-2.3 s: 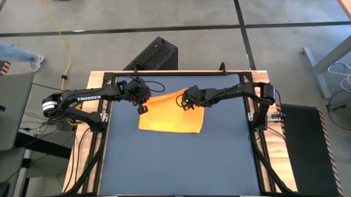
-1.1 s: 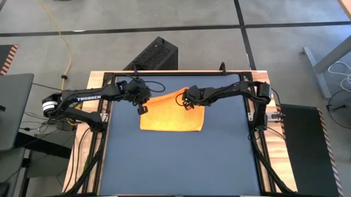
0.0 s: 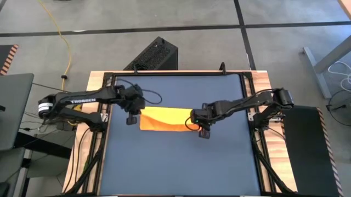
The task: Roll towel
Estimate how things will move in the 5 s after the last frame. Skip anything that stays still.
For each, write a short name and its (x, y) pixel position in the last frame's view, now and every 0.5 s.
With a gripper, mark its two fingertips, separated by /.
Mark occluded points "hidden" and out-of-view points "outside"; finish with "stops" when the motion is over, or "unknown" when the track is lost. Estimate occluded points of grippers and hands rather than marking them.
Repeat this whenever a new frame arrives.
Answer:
robot's left gripper: (142, 114)/(142, 114) (144, 123)/(144, 123) (145, 104)/(145, 104) (145, 97)/(145, 97) (142, 118)/(142, 118) (143, 124)/(143, 124) (143, 125)/(143, 125) (143, 125)/(143, 125) (142, 124)/(142, 124) (142, 124)/(142, 125) (140, 125)/(140, 127)
robot's right gripper: (200, 124)/(200, 124) (200, 125)/(201, 125) (201, 110)/(201, 110) (201, 99)/(201, 99) (203, 118)/(203, 117) (203, 122)/(203, 122) (203, 126)/(203, 125) (204, 126)/(204, 126) (204, 128)/(204, 127) (206, 131)/(207, 127) (206, 131)/(207, 125)

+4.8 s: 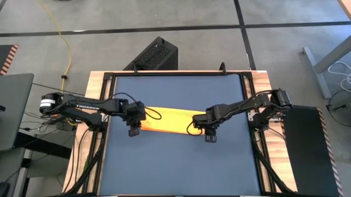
orange towel: (173, 120) (173, 121) (173, 121) (173, 121) (172, 120) (171, 120) (170, 118) (170, 116) (170, 115) (169, 115) (167, 101)
robot's left gripper: (142, 125)/(142, 127) (140, 122)/(140, 125) (151, 101)/(152, 103) (149, 105)/(151, 109) (147, 107)/(148, 111) (144, 111)/(144, 112) (142, 103)/(143, 106) (140, 97)/(143, 101) (144, 101)/(146, 105) (143, 104)/(144, 106) (147, 92)/(147, 92)
robot's right gripper: (208, 132)/(209, 126) (203, 127)/(204, 121) (201, 110)/(203, 106) (201, 115)/(202, 111) (202, 116)/(203, 112) (202, 115)/(202, 114) (198, 108)/(198, 108) (197, 109)/(197, 108) (197, 111)/(197, 110) (197, 111)/(197, 110) (197, 102)/(197, 102)

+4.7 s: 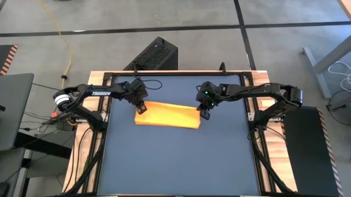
orange towel: (168, 115) (166, 91) (168, 104) (172, 127) (171, 115) (168, 112) (167, 112) (167, 112) (167, 112) (166, 112) (171, 112)
robot's left gripper: (144, 105)/(144, 105) (146, 82)/(146, 82) (140, 106)/(140, 106) (150, 123)/(150, 123) (146, 107)/(146, 107) (140, 102)/(141, 103) (142, 101)/(145, 104) (151, 111)/(154, 114) stops
robot's right gripper: (197, 110)/(197, 110) (195, 91)/(195, 91) (199, 102)/(199, 102) (199, 118)/(199, 118) (198, 100)/(198, 100) (198, 99)/(201, 96) (194, 104)/(199, 100) (192, 111)/(197, 108) (194, 110)/(200, 109) (191, 111)/(197, 110) (190, 112)/(194, 111)

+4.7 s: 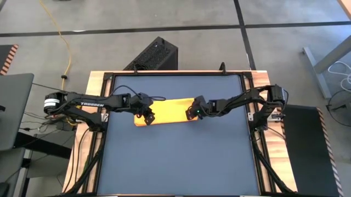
orange towel: (166, 112) (174, 112) (182, 112) (188, 111) (190, 111) (189, 112) (184, 114) (179, 115) (175, 118) stops
robot's left gripper: (153, 110)/(155, 113) (154, 109)/(156, 113) (160, 112)/(162, 115) (164, 119)/(166, 123) (169, 111)/(171, 115) (166, 106)/(168, 110) (161, 108)/(163, 112) (155, 125)/(157, 128) (156, 132)/(156, 136) (155, 118)/(156, 122) (153, 130)/(154, 134)
robot's right gripper: (189, 112)/(195, 110) (190, 109)/(192, 109) (200, 105)/(200, 105) (212, 107)/(212, 106) (215, 104)/(218, 102) (207, 110)/(212, 107) (206, 120)/(211, 117) (204, 111)/(208, 108) (198, 105)/(200, 100) (187, 124)/(188, 120) (187, 123)/(189, 119)

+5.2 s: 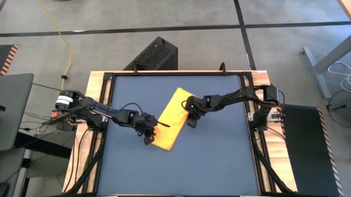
robot's left gripper: (154, 132)/(155, 136) (157, 137)/(158, 140) (159, 130)/(159, 134) (158, 136)/(159, 140) (159, 139)/(159, 143) (164, 133)/(164, 137) (164, 137)/(164, 141) (159, 137)/(159, 142) (162, 138)/(161, 143) (165, 140)/(164, 145) (169, 142)/(167, 147)
robot's right gripper: (188, 118)/(190, 114) (189, 103)/(192, 99) (185, 113)/(187, 109) (181, 120)/(183, 116) (180, 112)/(181, 107) (186, 119)/(186, 114) (192, 133)/(191, 127) (192, 142)/(189, 137) (190, 140)/(188, 136) (187, 143)/(185, 139) (187, 142)/(185, 139)

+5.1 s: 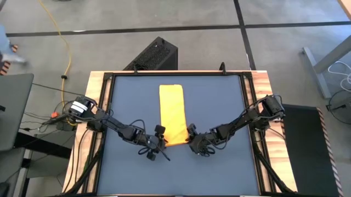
robot's left gripper: (168, 142)/(167, 147) (167, 144)/(167, 144) (165, 148)/(165, 148) (163, 151)/(163, 151) stops
robot's right gripper: (187, 142)/(186, 140) (187, 139)/(186, 139) (189, 143)/(189, 143) (191, 145)/(191, 145) (191, 146)/(191, 146) (191, 145)/(191, 143) (192, 147)/(192, 145) (187, 152)/(185, 147) stops

